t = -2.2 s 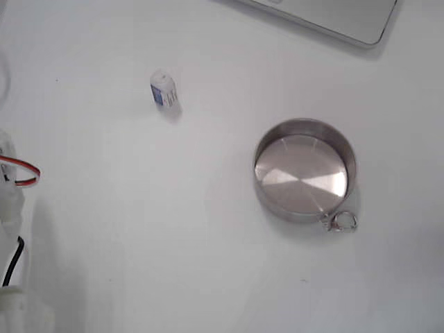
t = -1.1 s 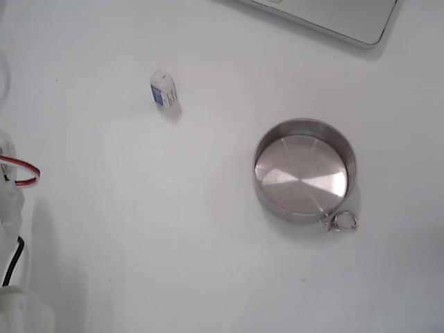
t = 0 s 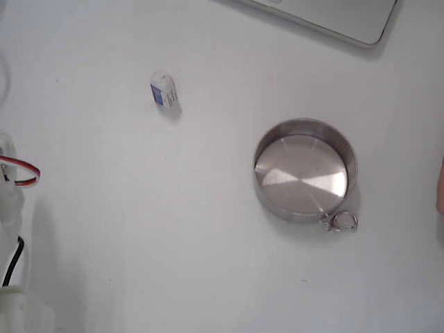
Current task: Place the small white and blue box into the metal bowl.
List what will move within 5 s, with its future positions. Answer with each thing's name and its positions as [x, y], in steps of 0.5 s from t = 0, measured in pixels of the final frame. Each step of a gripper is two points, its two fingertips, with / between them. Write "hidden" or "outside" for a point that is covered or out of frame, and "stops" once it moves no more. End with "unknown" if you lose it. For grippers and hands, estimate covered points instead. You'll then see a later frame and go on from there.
white robot gripper: outside [32, 91]/[37, 91] [73, 20]/[79, 19] [124, 71]/[128, 76] [131, 86]/[139, 91] [136, 111]/[165, 124] [140, 111]/[183, 130] [144, 89]/[192, 108] [140, 77]/[193, 96] [146, 72]/[199, 92] [155, 74]/[206, 96]

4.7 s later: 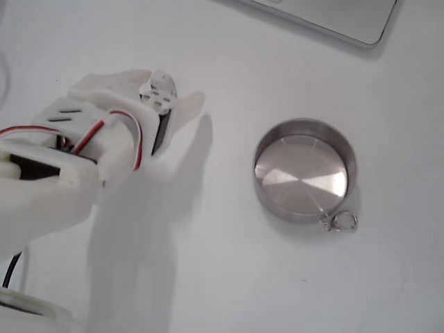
small white and blue box: [164, 89] [165, 89] [165, 89] [165, 89] [164, 89] [164, 89] [160, 88] [166, 79] [215, 88] [261, 119] [285, 160]
white robot gripper: [151, 71]/[203, 93] [157, 75]/[209, 98] [154, 75]/[206, 98] [153, 62]/[197, 77] [156, 69]/[195, 82] [156, 69]/[189, 82] [154, 69]/[180, 80] [163, 62]/[187, 72] [213, 69]/[238, 84] [263, 99]/[284, 117] [285, 122]/[306, 142]

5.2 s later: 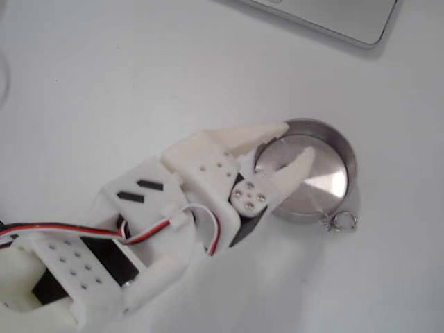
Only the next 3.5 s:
white robot gripper: [288, 125]/[312, 148] [233, 102]/[248, 117] [178, 79]/[185, 86] outside outside outside outside outside

